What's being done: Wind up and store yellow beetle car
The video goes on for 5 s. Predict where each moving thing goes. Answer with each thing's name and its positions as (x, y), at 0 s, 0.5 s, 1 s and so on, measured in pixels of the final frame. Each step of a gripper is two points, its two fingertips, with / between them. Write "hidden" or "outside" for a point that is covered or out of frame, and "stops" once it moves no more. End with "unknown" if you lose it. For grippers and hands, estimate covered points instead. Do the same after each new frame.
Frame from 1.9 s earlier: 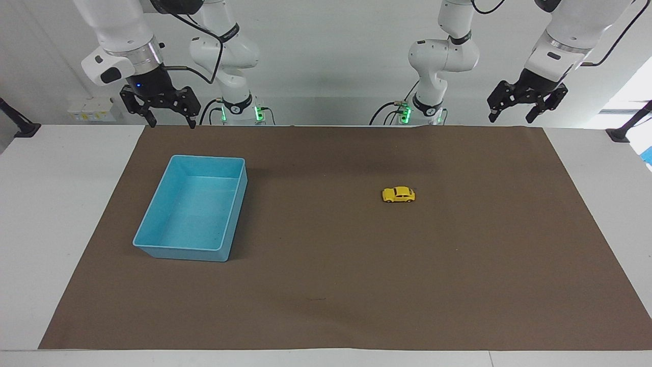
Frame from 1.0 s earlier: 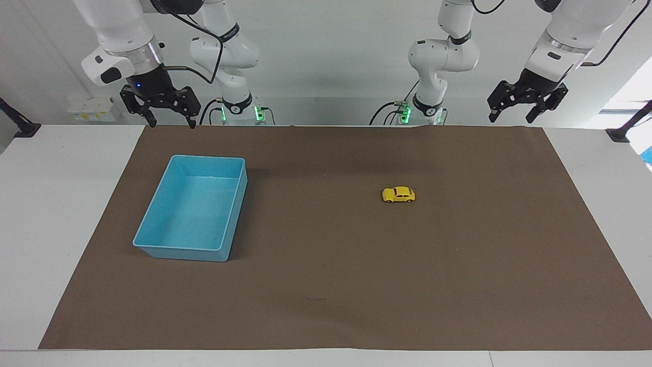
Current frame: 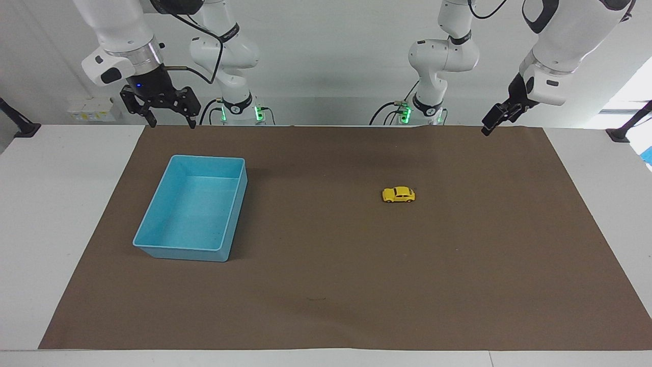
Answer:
yellow beetle toy car: (398, 195) (398, 195) (398, 195) (398, 195) (398, 195) (398, 195) (398, 195) (399, 196) (405, 196) (419, 196) (430, 196)
robot's left gripper: (487, 133)/(511, 120) (478, 150)/(486, 126) (474, 169)/(466, 144) (449, 181)/(439, 157) (424, 194)/(412, 172) (414, 204)/(401, 184) (406, 204)/(396, 186) (402, 200)/(397, 191) (413, 200)/(408, 191) (433, 200)/(428, 191) (435, 200)/(430, 191)

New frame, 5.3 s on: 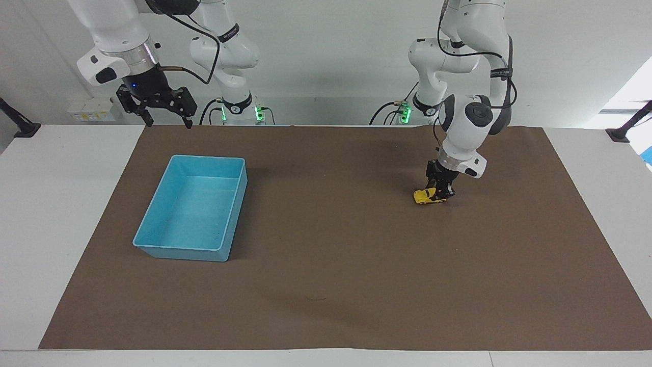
yellow beetle toy car: (430, 196) (376, 198) (284, 203) (262, 206) stops
robot's left gripper: (441, 206)/(432, 190) (461, 208)/(446, 184) (460, 208)/(446, 185) (462, 209)/(447, 185) (475, 205)/(457, 182) (485, 197)/(473, 172) (497, 185)/(494, 161) (504, 170)/(515, 152) (492, 152)/(521, 146) (486, 142)/(519, 141) (486, 138)/(520, 137)
robot's right gripper: (152, 124)/(188, 126) (152, 124)/(188, 126) (152, 124)/(188, 126) (155, 125)/(192, 127) (172, 147)/(207, 149) (200, 163)/(229, 175) (230, 173)/(245, 196) (253, 187)/(256, 213) (263, 192)/(262, 216) (264, 192)/(264, 214) (261, 197)/(262, 210)

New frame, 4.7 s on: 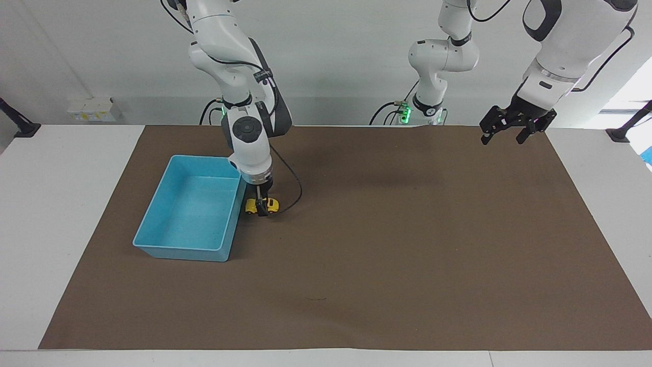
yellow beetle toy car: (262, 206) (263, 202) (263, 198) (253, 192) (217, 189) (196, 187) (184, 186) (193, 190) (197, 193) (200, 196) (203, 199)
robot's left gripper: (486, 142)/(519, 141) (488, 134)/(522, 134) (493, 130)/(527, 129) (494, 129)/(528, 128) (495, 126)/(529, 125) (496, 123)/(530, 122) (498, 123)/(533, 122) stops
robot's right gripper: (262, 192)/(262, 214) (262, 198)/(262, 209) (264, 190)/(264, 202) (248, 186)/(250, 197) (216, 181)/(223, 191) (189, 175)/(202, 181) (178, 180)/(193, 180) (189, 186)/(203, 186) (196, 192)/(209, 192) (198, 195)/(211, 195) (187, 192)/(214, 193)

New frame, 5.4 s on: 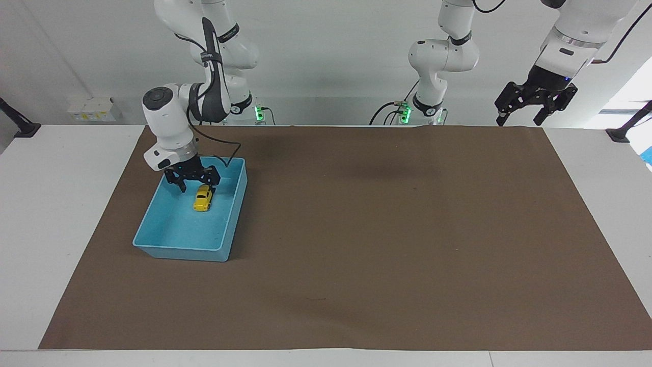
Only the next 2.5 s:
robot's right gripper: (172, 178)/(201, 180) (154, 156)/(186, 160) (155, 138)/(190, 141) (145, 113)/(182, 116) stops

